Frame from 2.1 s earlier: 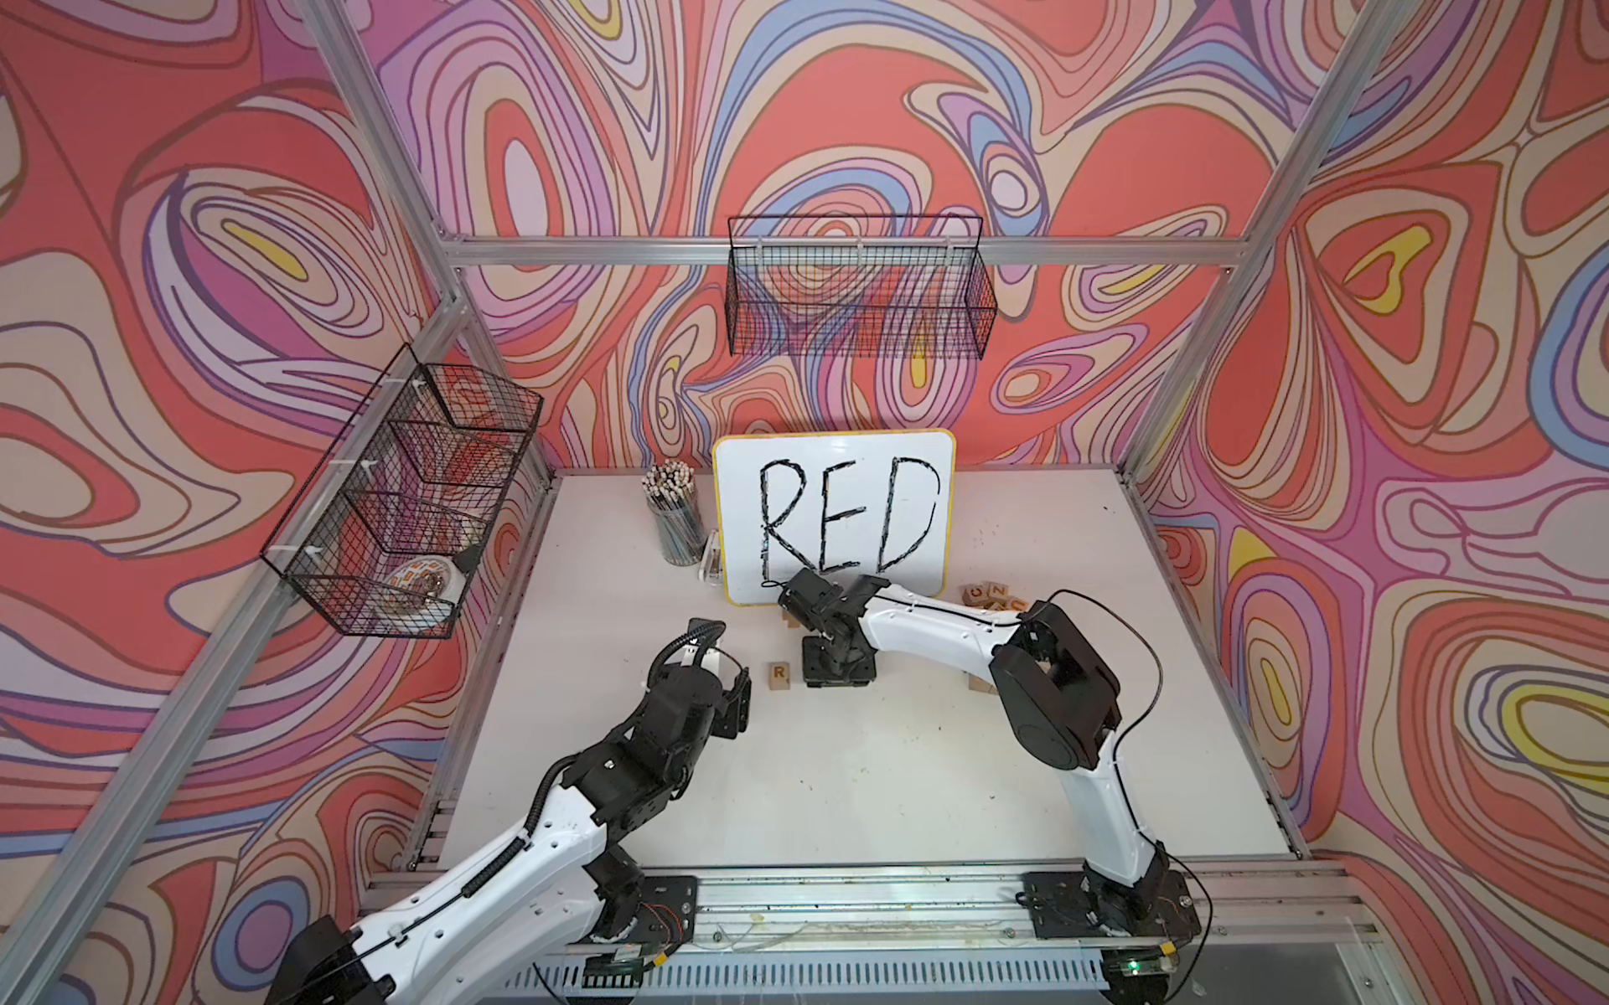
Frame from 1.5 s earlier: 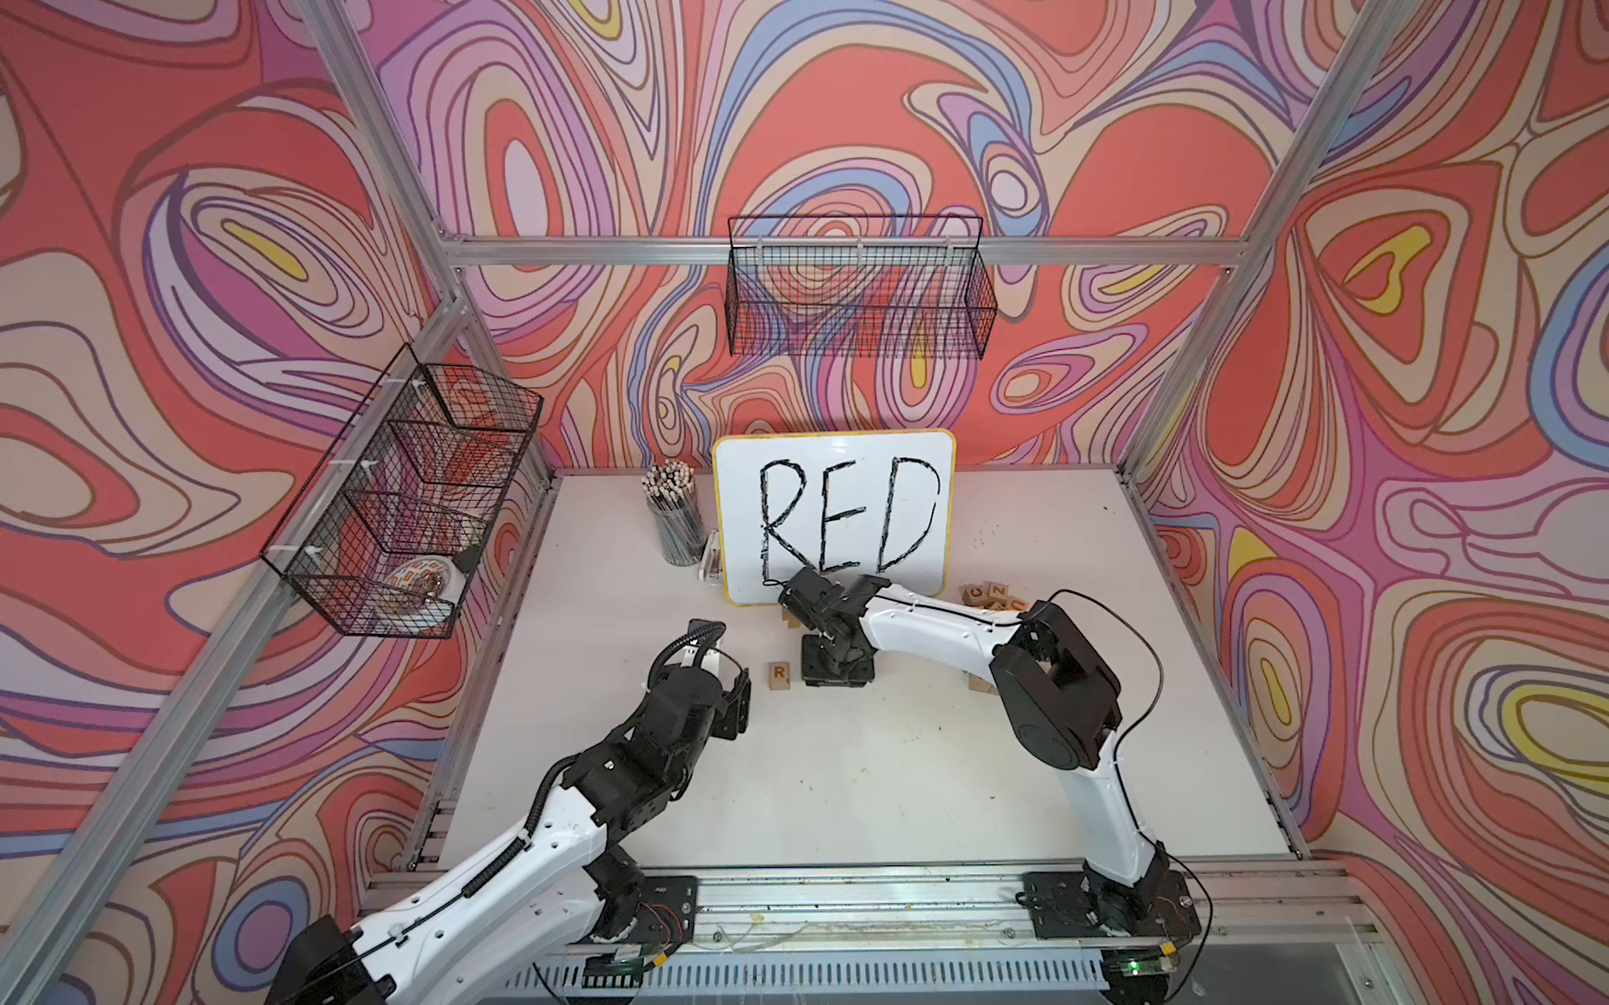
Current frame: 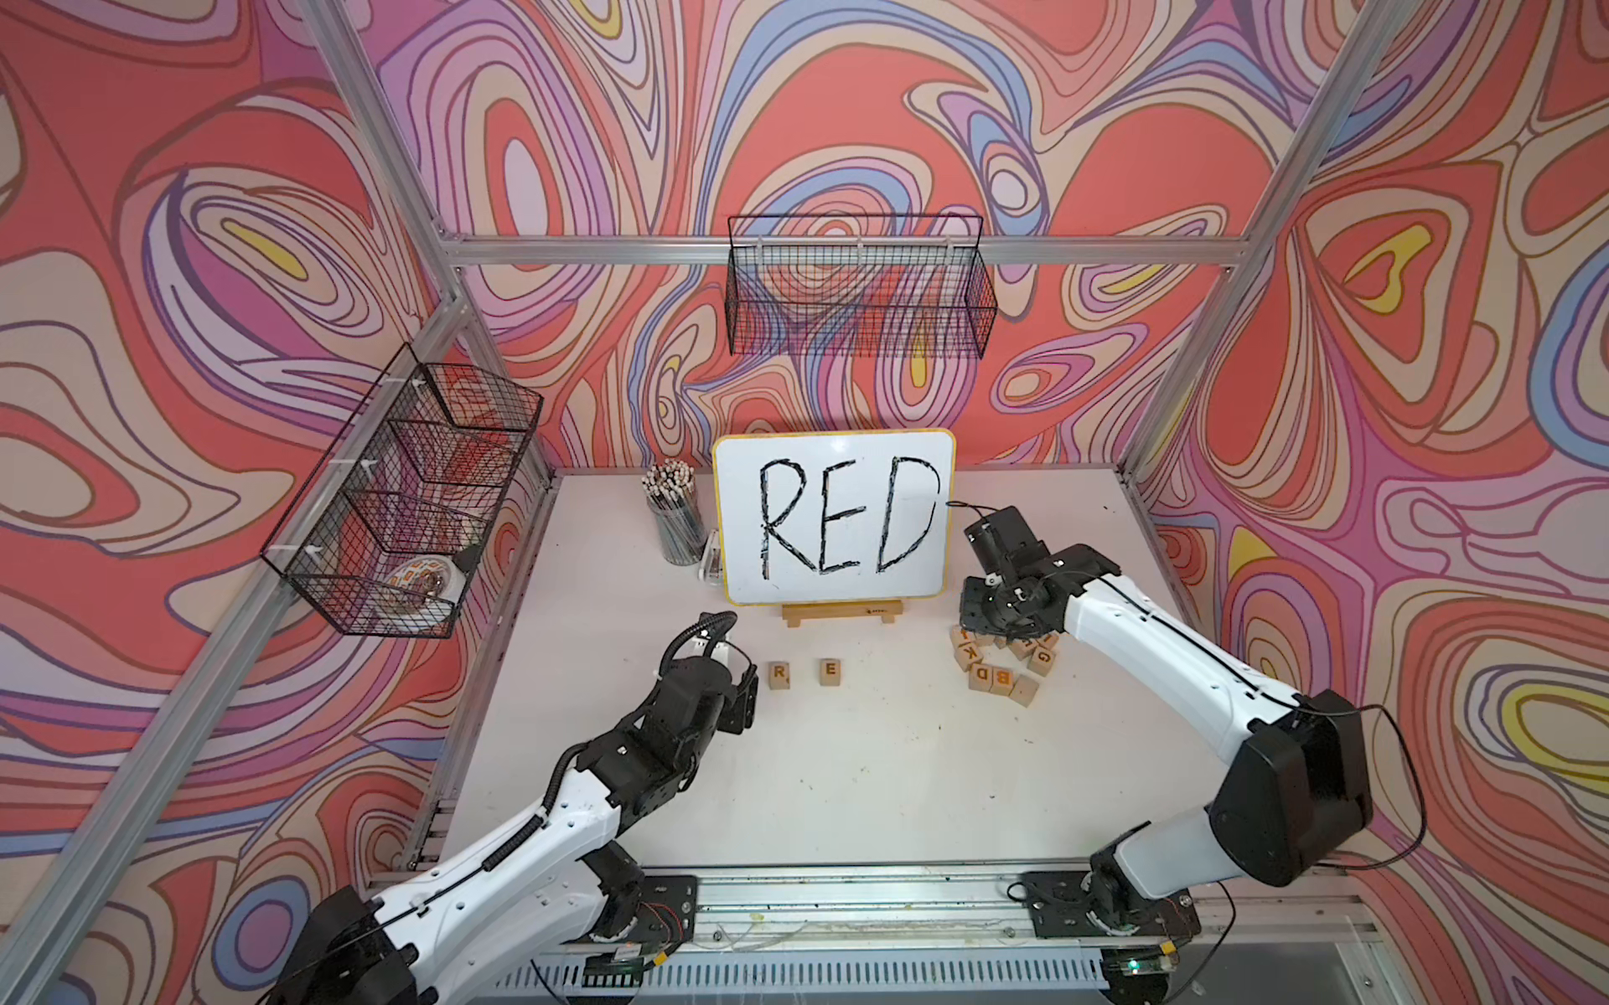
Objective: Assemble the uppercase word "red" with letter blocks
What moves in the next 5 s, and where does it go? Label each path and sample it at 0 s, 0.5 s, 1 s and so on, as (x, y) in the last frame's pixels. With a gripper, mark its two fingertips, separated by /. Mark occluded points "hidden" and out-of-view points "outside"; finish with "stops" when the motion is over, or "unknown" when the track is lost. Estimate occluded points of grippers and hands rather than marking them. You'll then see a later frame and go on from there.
robot's right gripper: (965, 616)/(992, 619) (1013, 609)/(1034, 612) (1005, 594)/(1024, 595) (996, 617)/(1012, 618) (987, 625)/(1002, 626) (978, 648)/(993, 649) (977, 678)/(992, 682) (975, 676)/(990, 679) (980, 675)/(995, 678) (984, 674)/(1003, 677) (972, 665)/(996, 669)

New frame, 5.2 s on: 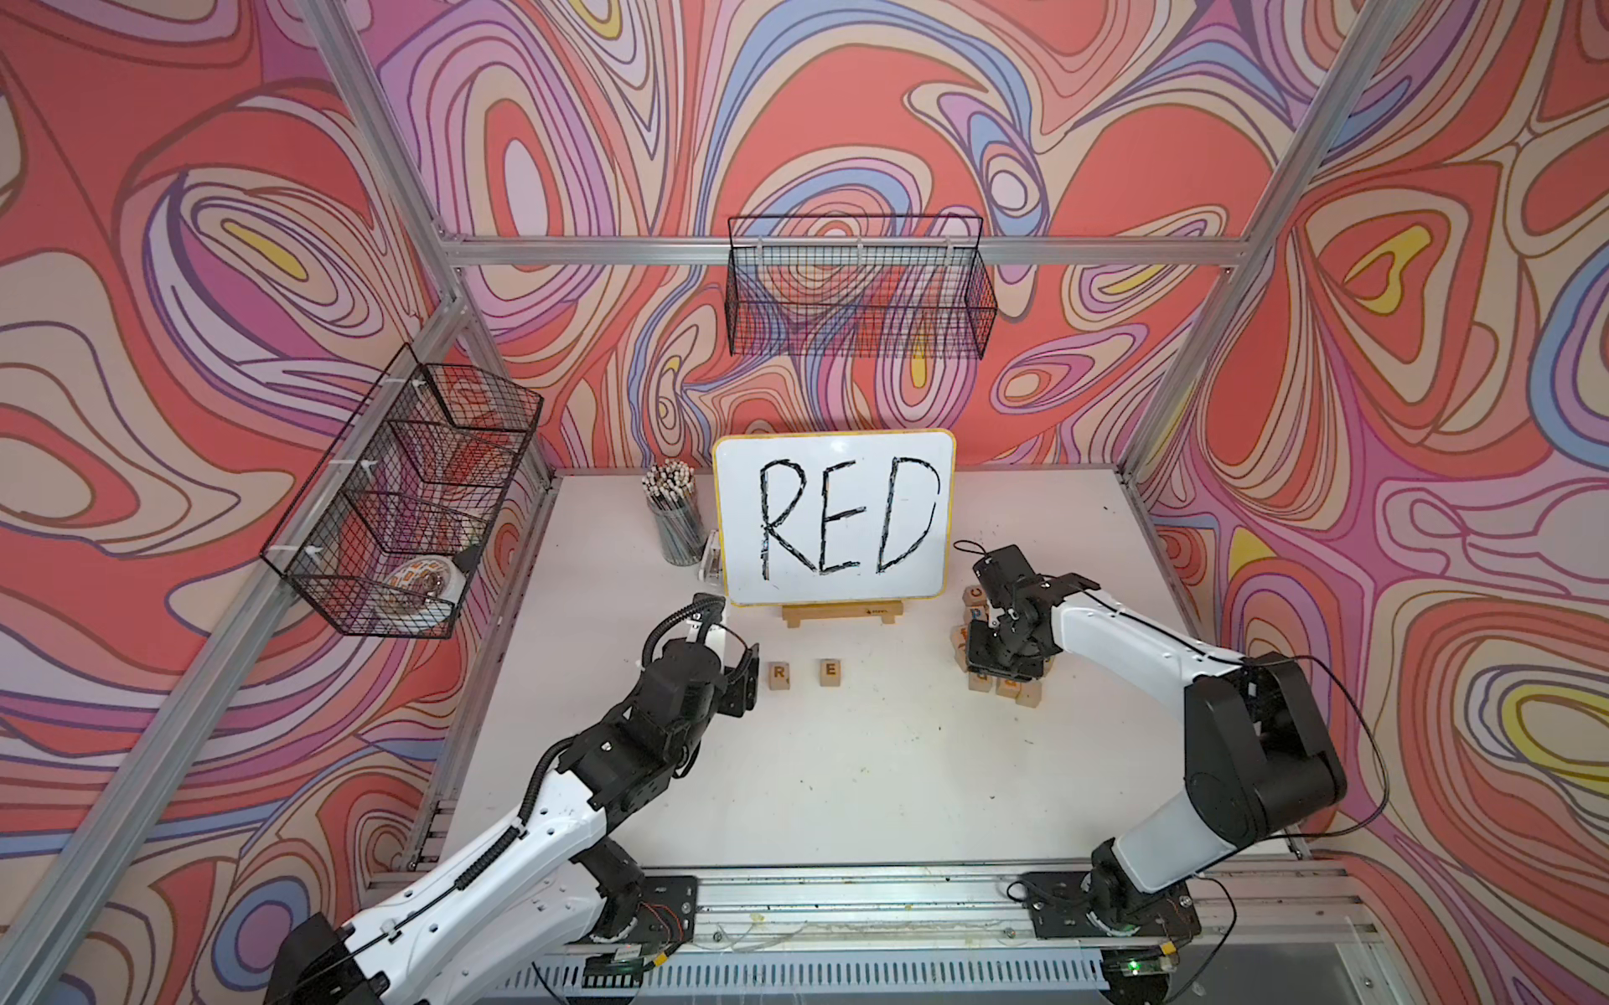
wooden letter D block: (981, 678) (981, 678) (981, 678) (981, 678) hidden hidden hidden hidden (880, 666) stops
robot's right gripper: (970, 667)/(995, 671) (968, 673)/(992, 677) (972, 678)/(990, 681) (969, 674)/(988, 676) (907, 662)/(925, 661) (885, 665)/(902, 664) (873, 665)/(891, 664) stops

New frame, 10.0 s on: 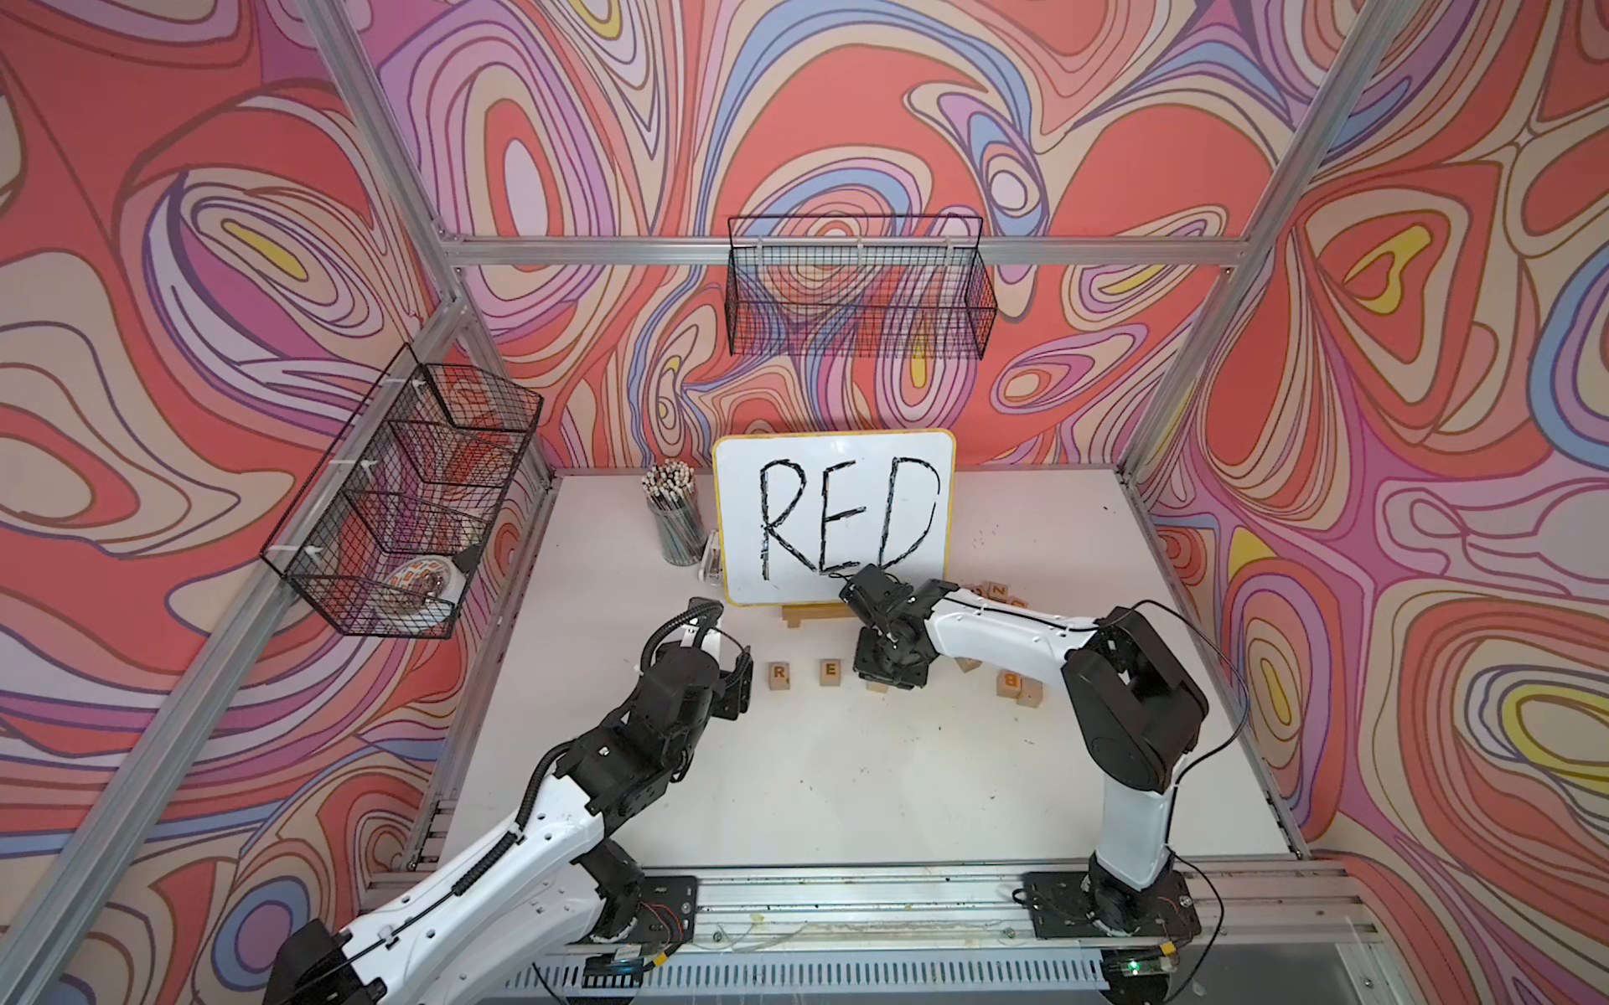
robot's right gripper: (870, 673)/(889, 677) (871, 667)/(888, 668) (881, 664)/(895, 654) (886, 667)/(892, 651) (887, 684)/(889, 667) (888, 680)/(889, 663) (883, 682)/(883, 665) (881, 681)/(881, 663) (880, 681)/(880, 658) (877, 667)/(878, 642) (871, 656)/(890, 644)

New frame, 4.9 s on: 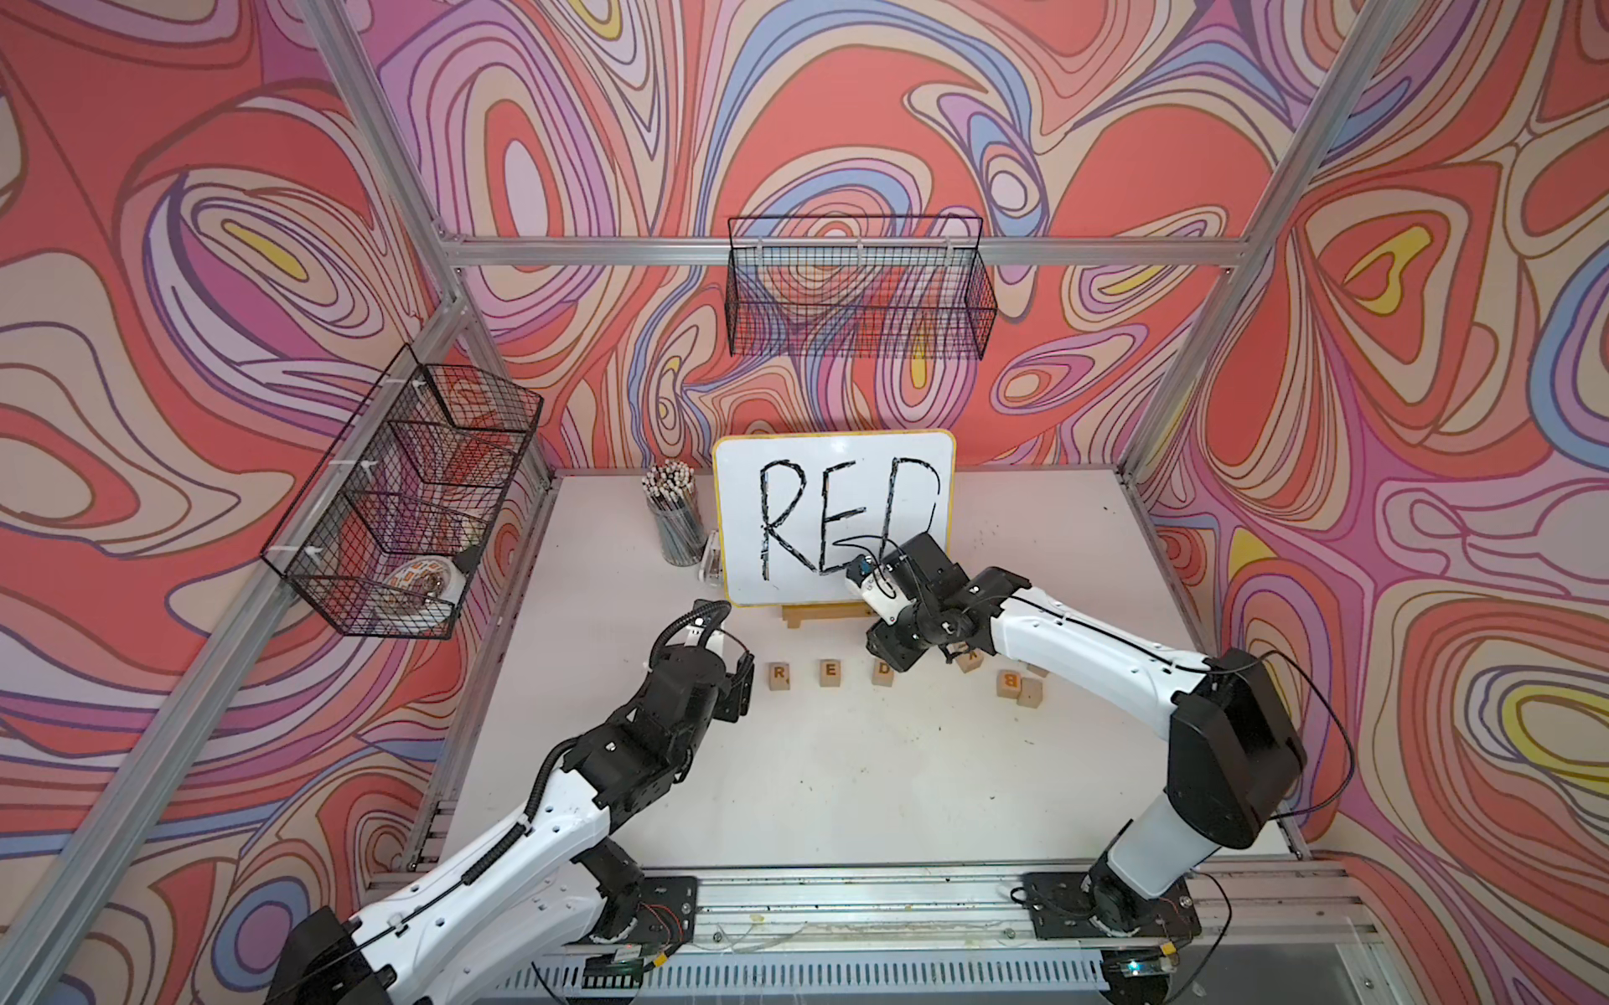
robot's left gripper: (699, 643)/(747, 653) (699, 643)/(747, 652) (699, 643)/(747, 652) (699, 642)/(747, 652) (699, 642)/(747, 652) (670, 634)/(735, 640) (602, 635)/(669, 620) (589, 650)/(653, 633) (592, 624)/(653, 612) (606, 613)/(667, 606) (607, 612)/(667, 606)
robot's right gripper: (870, 649)/(887, 632) (873, 661)/(897, 660) (874, 668)/(894, 669) (873, 666)/(891, 666) (869, 666)/(896, 667) (873, 626)/(916, 624) (988, 579)/(1054, 587) (1025, 603)/(1086, 611) (1032, 582)/(1092, 591) stops

